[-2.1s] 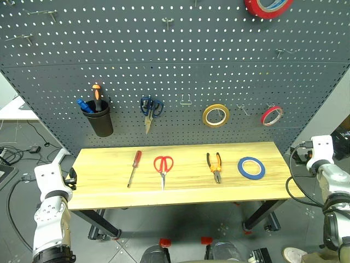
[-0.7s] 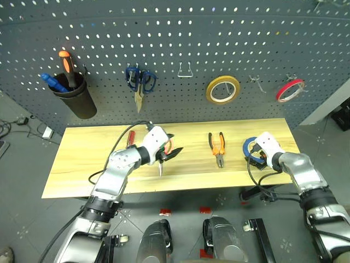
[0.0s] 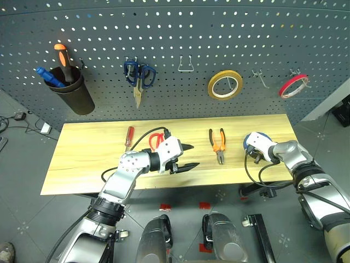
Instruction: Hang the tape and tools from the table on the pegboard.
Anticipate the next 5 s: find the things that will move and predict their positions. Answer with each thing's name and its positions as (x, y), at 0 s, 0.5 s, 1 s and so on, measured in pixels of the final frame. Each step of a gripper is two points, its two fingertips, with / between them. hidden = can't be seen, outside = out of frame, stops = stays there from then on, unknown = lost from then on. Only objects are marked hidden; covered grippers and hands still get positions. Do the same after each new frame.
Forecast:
blue tape roll: (258, 145) (277, 131) (269, 87) (246, 84) (252, 85) (253, 83) (251, 83) (249, 84) (249, 84) (267, 83) (273, 82)
orange and black pliers: (218, 146) (218, 146) (213, 145) (213, 145) (213, 144) (212, 143) (210, 140) (200, 111) (171, 23) (172, 23) (183, 20)
red-handled scissors: (160, 150) (159, 151) (156, 152) (156, 152) (155, 150) (154, 150) (154, 150) (154, 149) (156, 148) (161, 144) (165, 141)
red-handled screwdriver: (128, 144) (127, 145) (122, 147) (122, 147) (122, 147) (120, 147) (120, 147) (121, 147) (122, 146) (127, 141) (130, 136)
left gripper: (200, 163)/(194, 147) (209, 137)/(199, 121) (214, 111)/(201, 95) (200, 123)/(187, 109) (156, 168)/(151, 152) (148, 171)/(144, 155) (152, 168)/(147, 152) (154, 154)/(145, 140) (150, 119)/(135, 110) (158, 110)/(143, 100) (162, 111)/(147, 100)
right gripper: (252, 154)/(257, 149) (262, 146)/(267, 141) (250, 105)/(256, 98) (236, 116)/(253, 100) (207, 153)/(223, 147) (208, 149)/(220, 147) (208, 146)/(215, 145) (197, 120)/(205, 118) (160, 34)/(175, 30) (165, 34)/(178, 31) (175, 31)/(188, 29)

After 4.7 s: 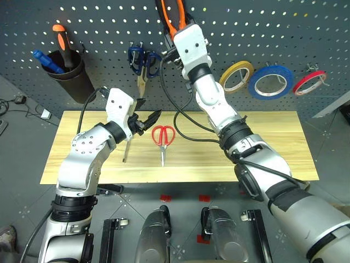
orange and black pliers: (176, 25) (188, 16) (199, 27) (203, 36) (203, 40) (196, 41) (199, 42) (196, 42) stops
red-handled scissors: (163, 142) (166, 140) (166, 140) (165, 140) (166, 140) (162, 141) (162, 140) (165, 145) (154, 114) (132, 86) (128, 78)
left gripper: (161, 110)/(146, 99) (162, 111)/(148, 101) (168, 112)/(153, 102) (172, 112)/(157, 103) (174, 130)/(156, 125) (173, 152)/(152, 150) (163, 152)/(157, 151) (163, 155)/(159, 154) (148, 127)/(144, 126) (127, 105)/(123, 104) (123, 111)/(114, 109)
right gripper: (168, 37)/(182, 34) (179, 27)/(192, 25) (191, 40)/(203, 38) (192, 73)/(209, 69) (189, 111)/(209, 102) (190, 159)/(205, 142) (191, 165)/(203, 148) (191, 164)/(204, 145) (193, 144)/(210, 120) (193, 129)/(213, 104) (184, 126)/(205, 104)

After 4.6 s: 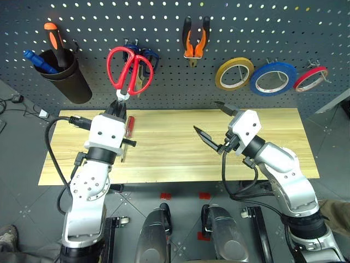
blue tape roll: (273, 79) (271, 78) (269, 77) (265, 75) (266, 73) (265, 73) (261, 77) (259, 79) (255, 80) (252, 83) (248, 88)
orange and black pliers: (195, 41) (194, 40) (193, 39) (189, 36) (186, 34) (184, 35) (184, 41) (182, 44) (181, 46) (182, 50) (181, 58)
red-handled scissors: (127, 81) (129, 77) (130, 73) (127, 72) (126, 71) (125, 71) (127, 73) (127, 75) (127, 76) (129, 78) (131, 84)
red-handled screwdriver: (128, 137) (127, 137) (125, 136) (122, 136) (120, 133) (109, 120) (70, 81) hidden (11, 27) (53, 56) (67, 69)
left gripper: (123, 101)/(119, 100) (123, 113)/(112, 111) (123, 124)/(106, 123) (125, 130)/(103, 128) (123, 129)/(110, 128) (112, 118)/(107, 117) (68, 74)/(61, 74) (31, 12)/(21, 12) (19, 23)/(9, 21) (49, 30)/(14, 24) (90, 102)/(58, 101)
right gripper: (194, 126)/(214, 102) (182, 126)/(202, 104) (170, 126)/(191, 107) (157, 128)/(178, 111) (159, 130)/(178, 111) (159, 133)/(177, 109) (164, 124)/(183, 97) (166, 108)/(188, 84) (165, 102)/(186, 80) (163, 105)/(185, 81) (184, 118)/(206, 100)

